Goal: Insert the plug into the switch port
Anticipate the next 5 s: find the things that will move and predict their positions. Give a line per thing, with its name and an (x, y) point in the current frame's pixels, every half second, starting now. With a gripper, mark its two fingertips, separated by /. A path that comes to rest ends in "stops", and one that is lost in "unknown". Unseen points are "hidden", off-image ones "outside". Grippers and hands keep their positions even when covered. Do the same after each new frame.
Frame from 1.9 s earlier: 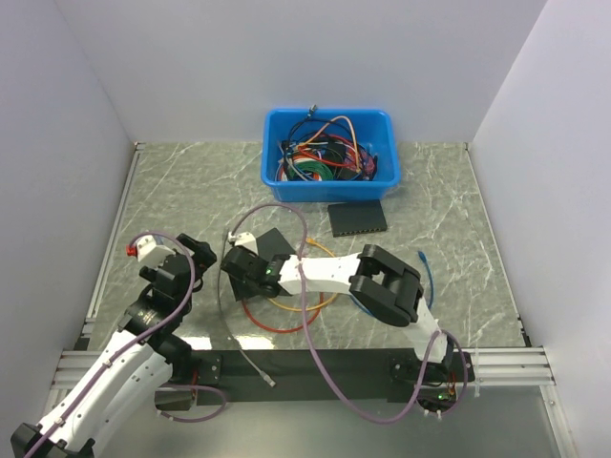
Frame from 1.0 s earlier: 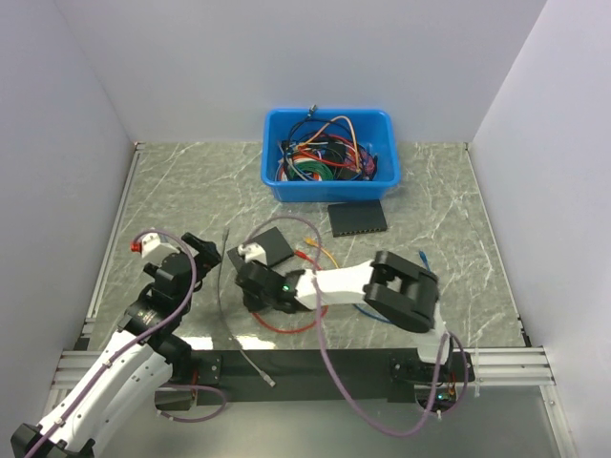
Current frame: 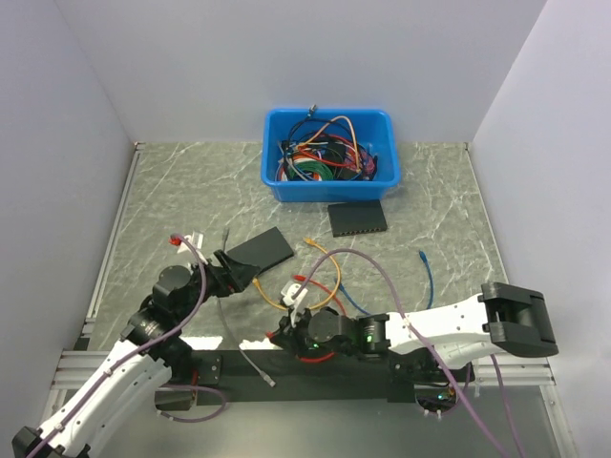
red ethernet cable: (317, 326) (323, 319) (326, 311) (325, 302) (325, 297) (326, 297) (327, 297) (327, 297) (322, 290) stops
robot's left gripper: (240, 270)/(258, 266) (252, 281)/(269, 278) (241, 272)/(264, 266) (232, 248)/(257, 240) (241, 243)/(265, 234) (238, 241)/(262, 232) (234, 246)/(259, 237) (235, 250)/(260, 242) (237, 242)/(262, 236) (245, 242)/(269, 238) (251, 240)/(270, 235)
robot's right gripper: (271, 338)/(272, 335) (280, 311)/(282, 309) (293, 294)/(296, 293) (281, 286)/(283, 285) (280, 286)/(282, 285) (284, 290)/(286, 289) (288, 293)/(290, 291) (290, 291)/(292, 290) (277, 280)/(279, 278) stops

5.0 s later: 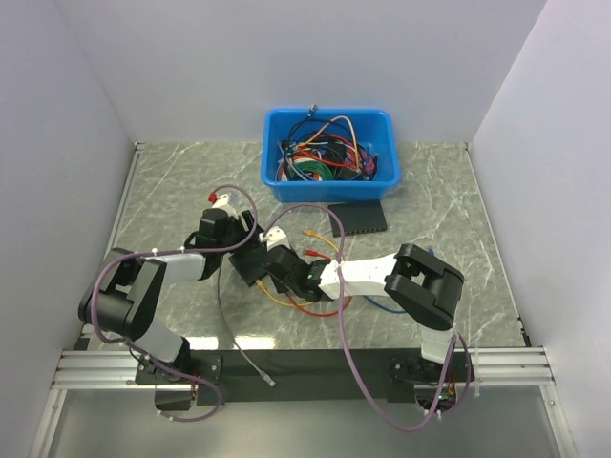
robot's left gripper: (252, 239)/(269, 235) (253, 239)/(266, 235) (254, 238)/(266, 235) (254, 238)/(265, 235) (254, 238)/(265, 235) (254, 237)/(265, 234) (254, 235)/(264, 233) (256, 236)/(266, 234) (257, 236)/(266, 234) (259, 236)/(269, 234) (275, 240)/(284, 238)
robot's right gripper: (277, 277)/(279, 276) (277, 278)/(279, 276) (276, 278)/(278, 277) (276, 277)/(278, 275) (275, 276)/(277, 275) (275, 275)/(278, 274) (276, 272)/(278, 271) (273, 274)/(275, 272) (274, 274)/(276, 272) (274, 273)/(275, 271) (271, 265)/(273, 264)

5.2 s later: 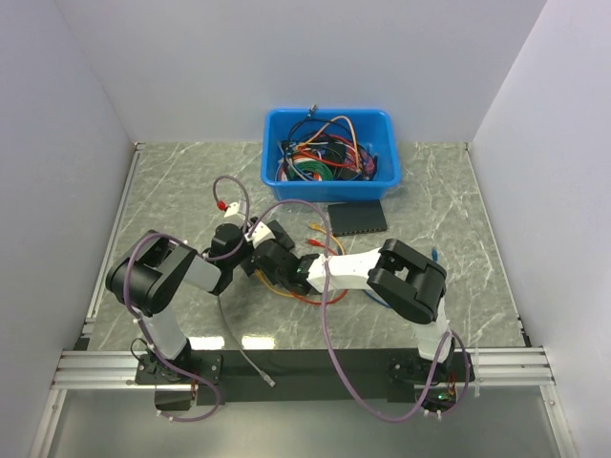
black network switch: (264, 248) (266, 246) (266, 247) (266, 247) (266, 247) (264, 245) (262, 241) (259, 239) (243, 237) (208, 229) (177, 222)
red ethernet cable: (319, 277) (320, 277) (318, 278) (317, 278) (316, 277) (317, 275) (319, 267) (317, 263) (303, 256) (266, 245) (231, 243)
yellow ethernet cable: (311, 271) (312, 271) (312, 271) (312, 271) (312, 271) (311, 269) (311, 265) (308, 262) (296, 255) (258, 247) (222, 247)
grey ethernet cable: (227, 314) (227, 314) (227, 314) (227, 314) (227, 314) (227, 314) (227, 314) (227, 314) (224, 312) (217, 310) (211, 311)
robot's left gripper: (275, 240)/(284, 238) (280, 237)/(289, 235) (271, 233)/(285, 229) (246, 230)/(261, 223) (250, 232)/(263, 227) (257, 229)/(266, 225) (253, 225)/(263, 223) (245, 226)/(263, 221) (221, 237)/(246, 226) (186, 246)/(213, 228) (178, 250)/(206, 231)
robot's right gripper: (271, 265)/(274, 264) (270, 265)/(280, 258) (272, 261)/(284, 254) (273, 274)/(284, 268) (275, 274)/(278, 273) (276, 271)/(277, 271) (281, 260)/(281, 259) (279, 256)/(279, 256) (270, 256)/(270, 256) (225, 247)/(225, 247) (195, 244)/(207, 234)

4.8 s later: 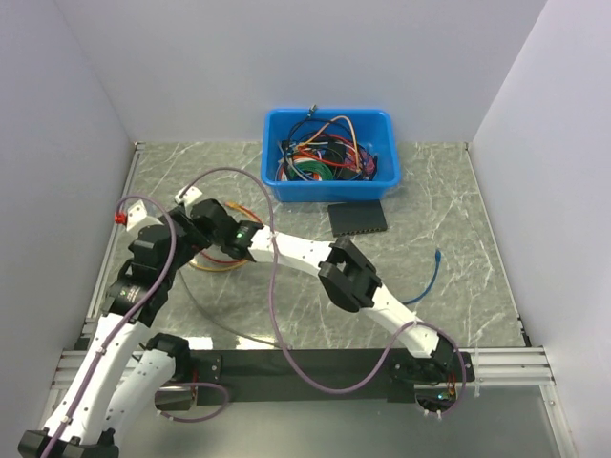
grey ethernet cable: (211, 311) (211, 311) (211, 311) (210, 310) (236, 306) (262, 294) (274, 293) (286, 292) (309, 304) (333, 316) (344, 326)
robot's right gripper: (188, 240)/(197, 233) (228, 267)/(240, 257) (201, 328)/(212, 313) (204, 317)/(205, 315) (245, 306)/(245, 306) (284, 311)/(299, 302) (236, 299)/(250, 287) (236, 286)/(245, 278) (252, 288)/(252, 288) (299, 274)/(299, 274) (308, 314)/(311, 310)

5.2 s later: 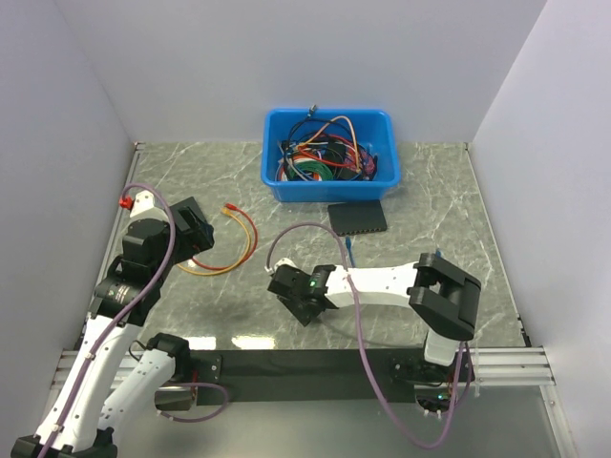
black network switch: (357, 219) (357, 219) (357, 219) (357, 219) (357, 219) (357, 219) (357, 219) (357, 219) (356, 218) (355, 218) (344, 223)
grey ethernet cable: (344, 329) (338, 324) (337, 323) (338, 323) (344, 332) (352, 341) (356, 336) (378, 305) (387, 293) (392, 287) (388, 287)
blue bin of cables: (330, 155) (330, 155) (330, 155) (330, 155) (330, 155) (330, 155) (330, 155) (330, 155) (327, 155) (322, 155) (316, 156)
robot's left gripper: (178, 239)/(210, 226) (178, 239)/(210, 226) (179, 239)/(211, 227) (180, 239)/(212, 227) (195, 236)/(225, 229) (240, 246)/(253, 254) (247, 246)/(258, 252) (278, 249)/(297, 245) (299, 221)/(319, 217) (318, 221)/(338, 218) (321, 219)/(340, 217)
robot's right gripper: (305, 317)/(315, 307) (281, 283)/(290, 276) (275, 284)/(283, 277) (278, 280)/(279, 279) (286, 286)/(287, 285) (291, 304)/(291, 302) (307, 270)/(308, 270) (385, 229)/(386, 229) (407, 216)/(408, 217) (390, 212)/(391, 212) (373, 227)/(375, 227)

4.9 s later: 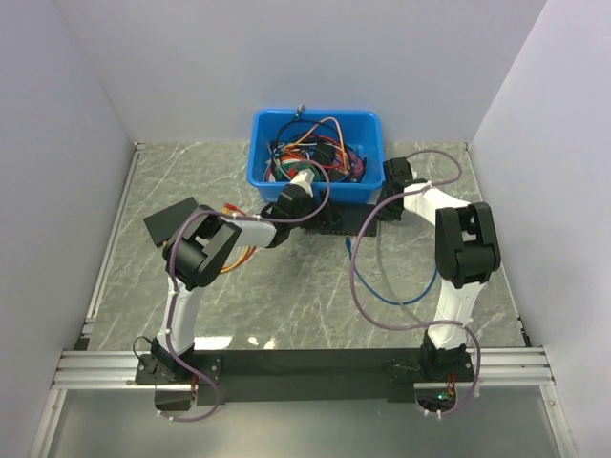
black network switch: (349, 219) (323, 242) (299, 261) (279, 272) (271, 278) stops
grey ethernet cable: (390, 284) (377, 297) (367, 299) (362, 285) (365, 296) (370, 315) (373, 342) (368, 347) (373, 348) (369, 350) (356, 352)
robot's left gripper: (323, 219)/(343, 217) (302, 241)/(323, 239) (274, 281)/(295, 275) (261, 294)/(283, 287) (243, 288)/(268, 280) (239, 263)/(269, 258) (230, 262)/(256, 254) (236, 255)/(259, 249) (221, 252)/(242, 243) (231, 256)/(251, 250) (237, 265)/(256, 258)
robot's right gripper: (376, 219)/(377, 220) (357, 245)/(358, 245) (319, 244)/(320, 244) (288, 243)/(290, 243) (294, 255)/(295, 255) (302, 272)/(303, 272) (299, 314)/(300, 313) (287, 326)/(288, 325) (291, 324)/(292, 323) (290, 319)/(292, 318) (282, 320)/(284, 319)

